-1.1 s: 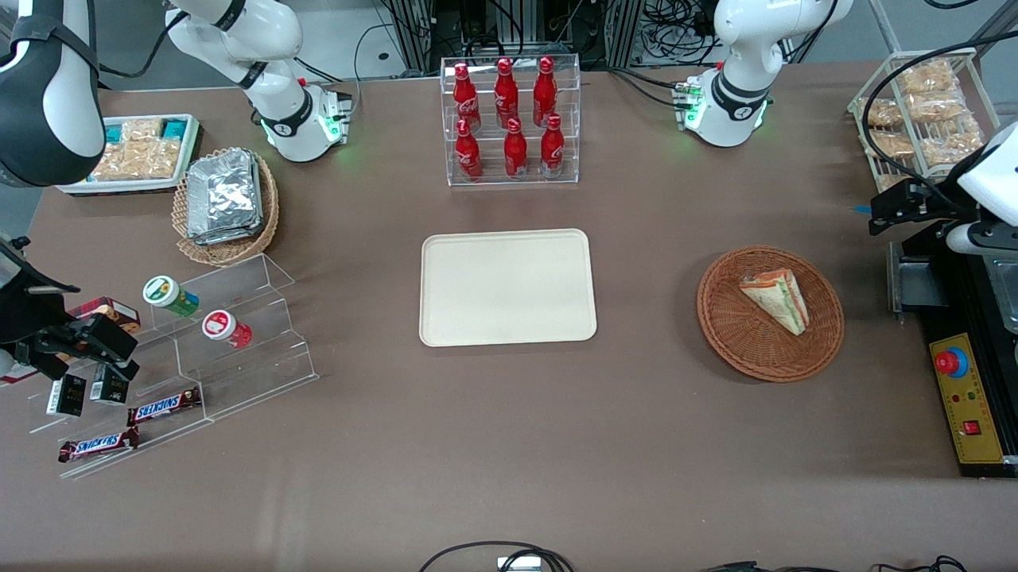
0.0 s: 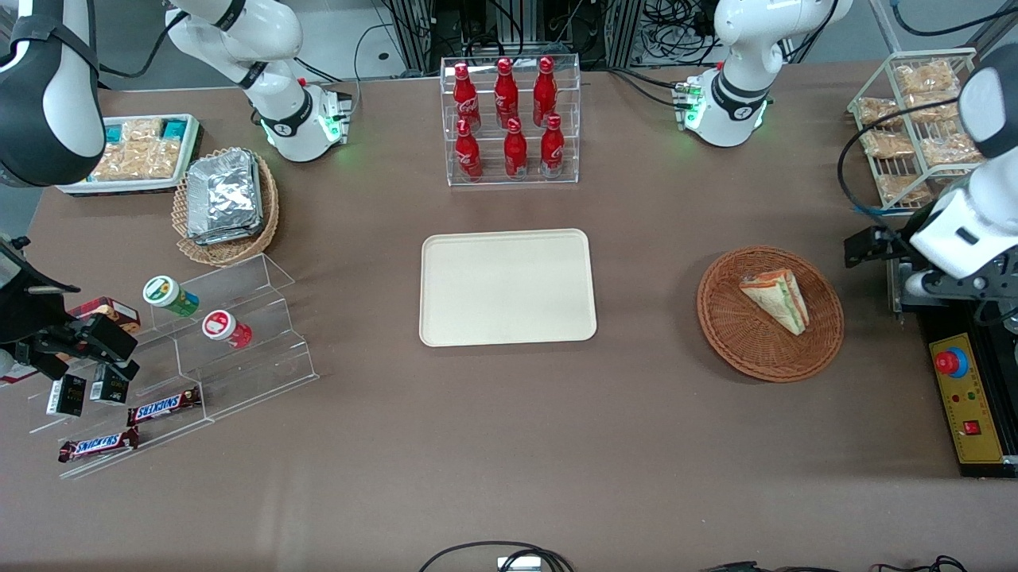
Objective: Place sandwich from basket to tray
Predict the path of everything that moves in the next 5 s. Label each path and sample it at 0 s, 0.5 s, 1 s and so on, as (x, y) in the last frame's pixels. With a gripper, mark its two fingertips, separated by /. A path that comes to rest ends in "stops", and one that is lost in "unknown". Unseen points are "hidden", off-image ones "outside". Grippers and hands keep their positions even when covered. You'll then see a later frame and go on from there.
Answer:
wrapped triangular sandwich: (778, 299) (778, 299) (778, 299) (778, 299) (778, 299) (778, 299) (779, 300) (769, 300) (737, 298) (682, 286) (619, 272)
gripper: (850, 263)/(911, 265) (815, 279)/(866, 272) (805, 286)/(847, 270) (787, 291)/(824, 272) (773, 299)/(806, 277) (760, 302)/(791, 280) (765, 298)/(777, 289) (771, 292)/(778, 287) (742, 288)/(751, 283) (654, 263)/(665, 261) (612, 249)/(622, 249)

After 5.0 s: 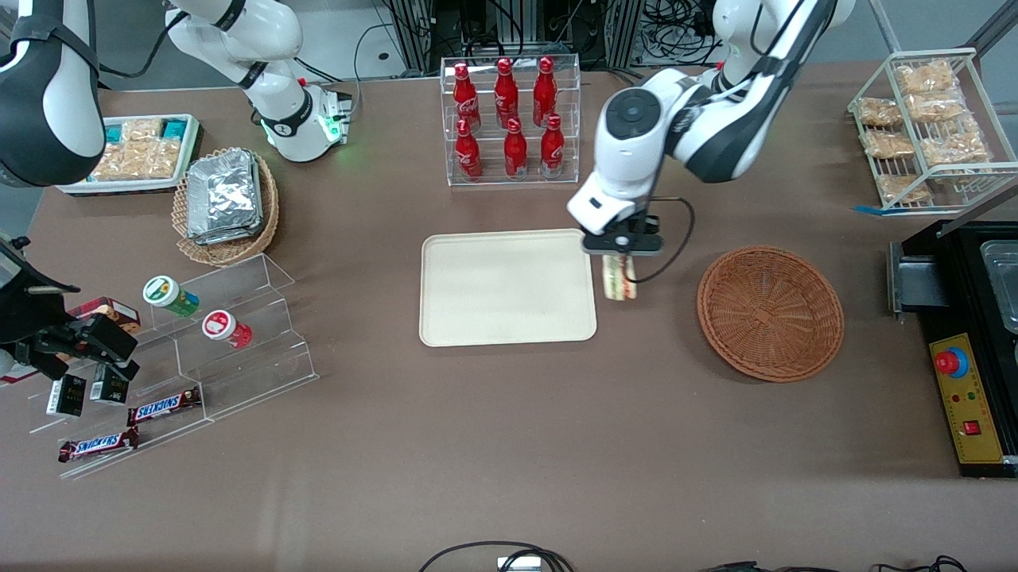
wrapped triangular sandwich: (619, 272) (596, 268) (573, 265) (555, 261) (555, 259) hidden (555, 259) stops
gripper: (612, 249)/(622, 249) (562, 239)/(570, 240) (553, 242)/(560, 243) (552, 246)/(562, 247) (538, 246)/(572, 250) (539, 273)/(583, 271) (586, 319)/(633, 307) (651, 334)/(700, 317) (739, 310)/(794, 299) (833, 263)/(895, 261) (851, 227)/(919, 228)

